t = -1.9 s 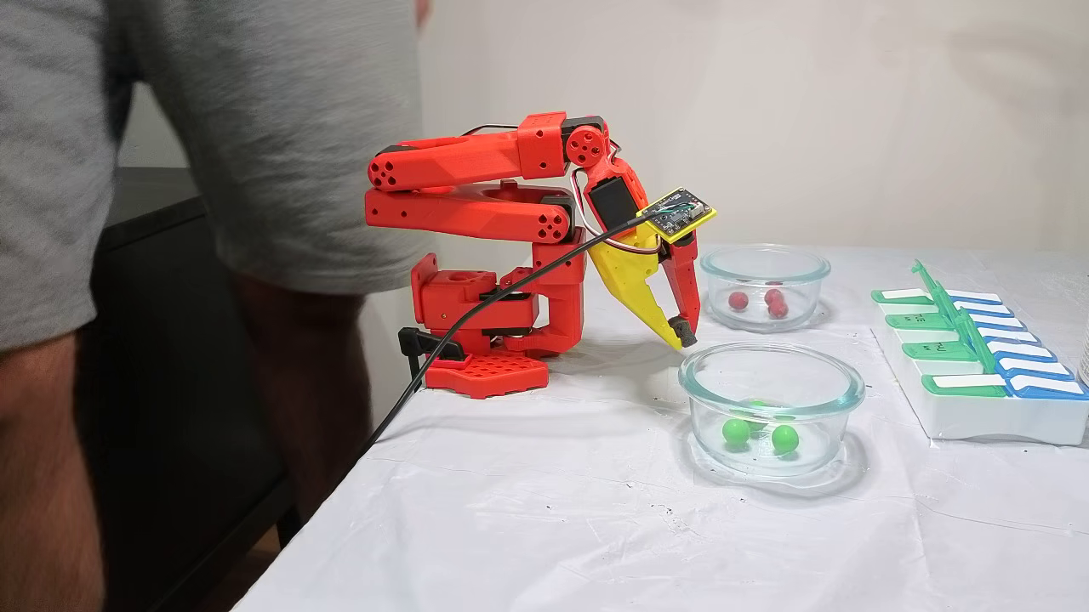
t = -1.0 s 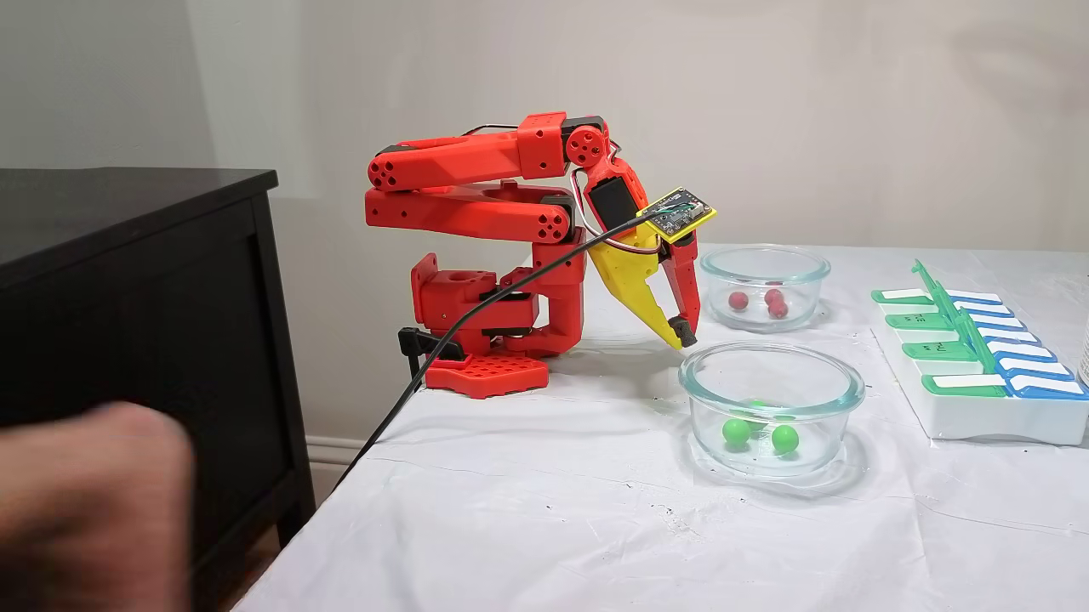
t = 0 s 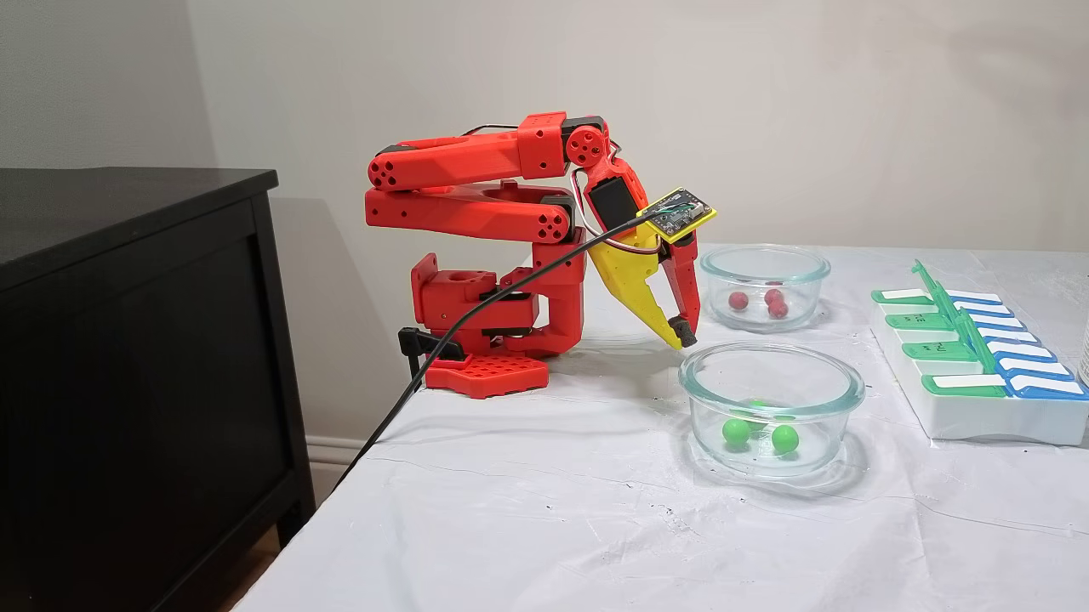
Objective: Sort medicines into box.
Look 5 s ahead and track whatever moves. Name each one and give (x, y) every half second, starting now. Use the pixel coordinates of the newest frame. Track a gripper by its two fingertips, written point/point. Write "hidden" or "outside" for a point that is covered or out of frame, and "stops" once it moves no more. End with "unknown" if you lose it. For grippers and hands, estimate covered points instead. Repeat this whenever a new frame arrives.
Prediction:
robot gripper: (679, 348)/(691, 342) (679, 348)/(691, 342) (679, 348)/(691, 342) (679, 348)/(691, 342) (690, 310)/(701, 303) (728, 201)/(739, 194) (725, 178)/(735, 172) (702, 223)/(714, 218) (710, 228)/(722, 223) (722, 227)/(737, 216) (736, 246)/(750, 231)

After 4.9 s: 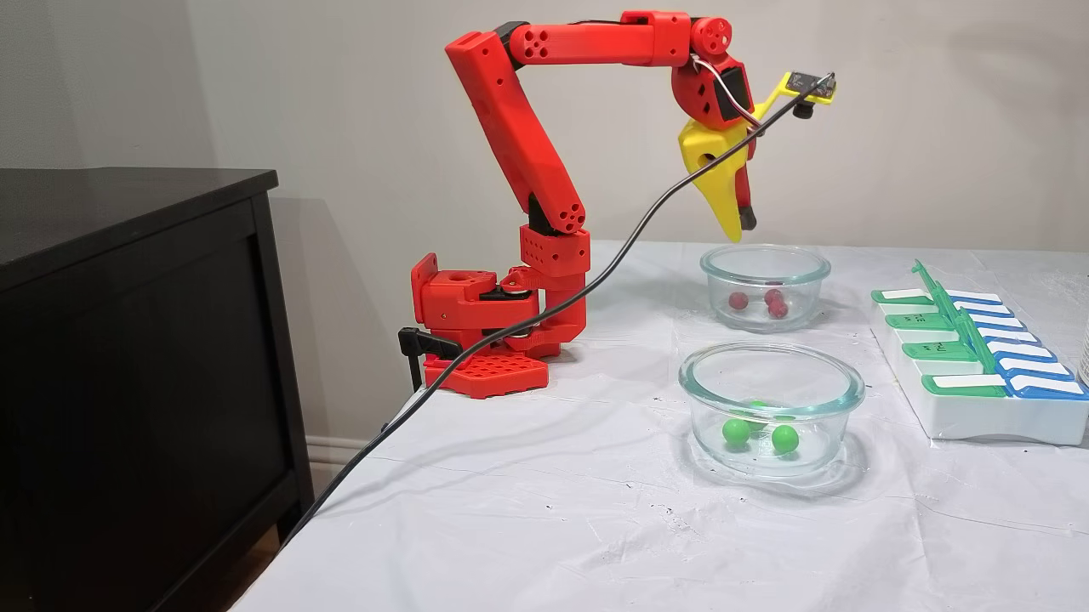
red ball: (738, 299) (738, 299) (738, 299) (738, 299) (740, 298) (740, 296) (738, 296) (736, 297) (753, 274) (775, 245) (812, 244)
robot gripper: (737, 243)/(750, 228) (733, 258)/(747, 243) (733, 277)/(747, 260) (733, 292)/(747, 274) (739, 303)/(752, 283) (736, 303)/(750, 286) (732, 305)/(745, 292) (727, 309)/(741, 299) (745, 285)/(759, 277) (767, 255)/(782, 247) (802, 254)/(821, 246)

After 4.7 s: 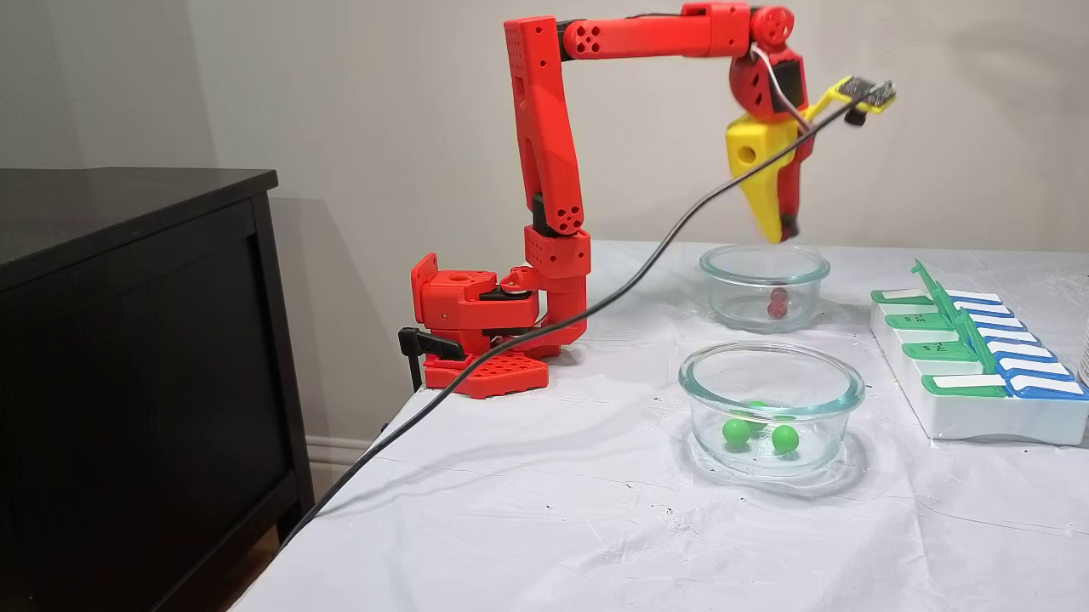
red ball: (784, 233) (830, 251) (876, 269) (871, 270) (869, 275) (886, 295) (904, 289) hidden hidden hidden hidden
robot gripper: (776, 243)/(791, 235) (820, 261)/(841, 253) (864, 279)/(892, 272) (859, 280)/(886, 273) (856, 286)/(885, 278) (875, 305)/(902, 296) (893, 301)/(919, 291) (871, 308)/(917, 294) (808, 240)/(822, 236) (793, 255)/(808, 250) (778, 270)/(794, 264)

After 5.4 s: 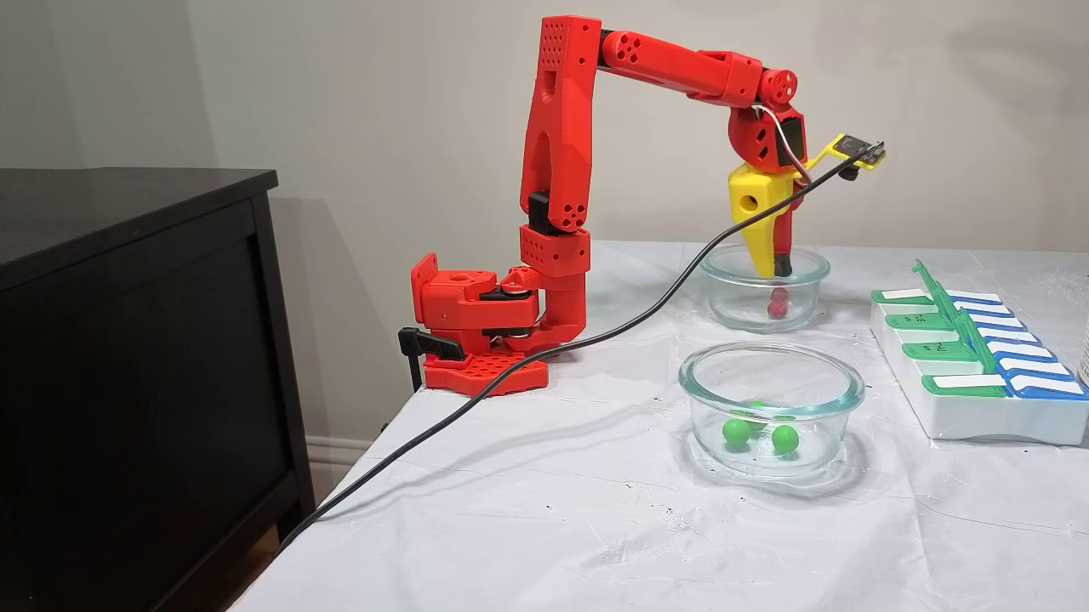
red ball: (779, 296) (778, 298) (778, 299) (778, 299) (778, 299) (778, 300) (778, 301) (776, 299) (772, 295) (767, 291) (815, 262)
robot gripper: (766, 282)/(783, 275) (766, 298)/(783, 289) (766, 309)/(782, 300) (765, 311)/(781, 303) (765, 311)/(782, 302) (768, 311)/(785, 302) (771, 311)/(788, 301) (770, 309)/(787, 300) (764, 305)/(780, 297) (757, 301)/(773, 294) (803, 272)/(826, 265)

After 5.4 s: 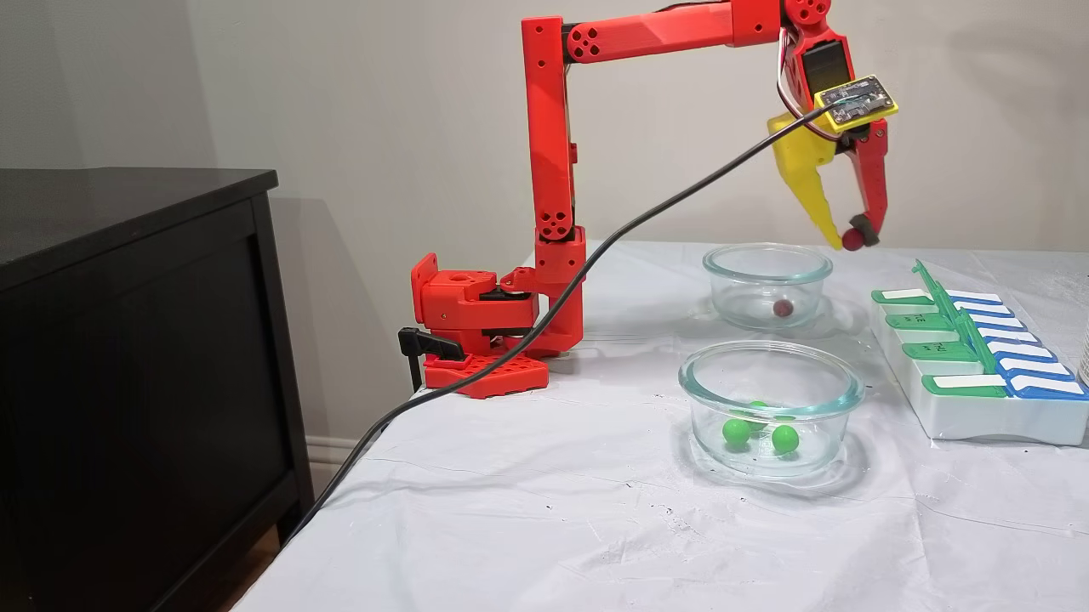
red ball: (852, 240) (873, 280) (895, 308) (922, 336) hidden hidden hidden hidden hidden hidden hidden
robot gripper: (839, 248)/(869, 241) (860, 288)/(890, 283) (881, 317)/(912, 311) (895, 324)/(933, 314) (892, 297)/(913, 291) (831, 247)/(845, 242) (783, 253)/(798, 245) (764, 279)/(781, 272) (774, 299)/(790, 289) (776, 307)/(791, 297) (777, 315)/(793, 304)

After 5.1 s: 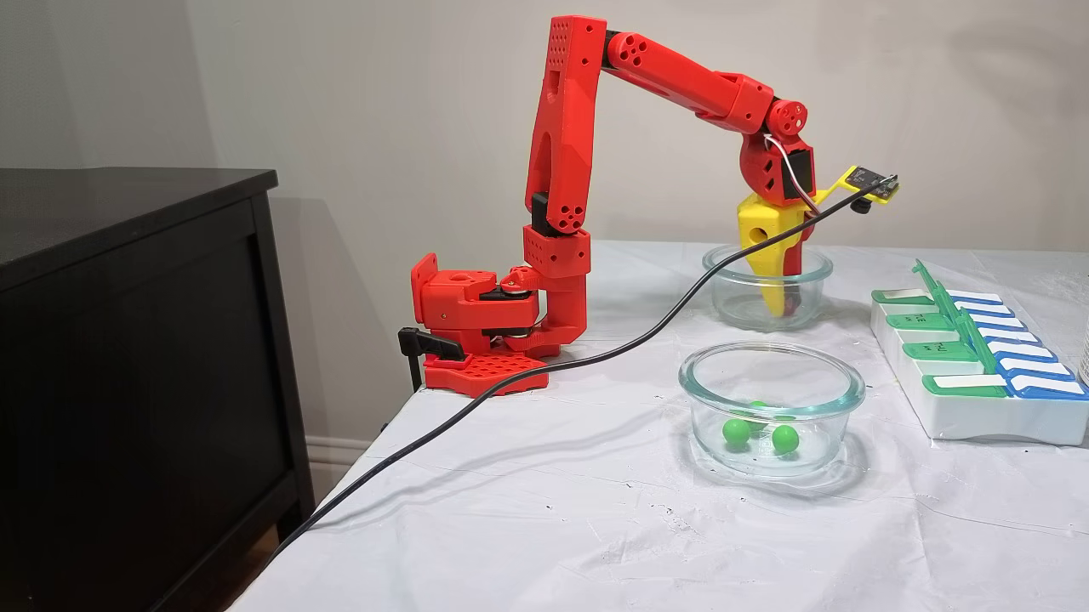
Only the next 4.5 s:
red ball: (784, 308) (786, 308) (776, 272) (854, 236) (885, 314) hidden hidden hidden hidden hidden
robot gripper: (778, 316)/(793, 306) (781, 316)/(795, 306) (766, 282)/(784, 275) (841, 247)/(871, 238) (870, 324)/(902, 316) (894, 351)/(934, 339) (916, 365)/(966, 348) (885, 348)/(922, 337) (780, 333)/(798, 330) (729, 361)/(753, 357)

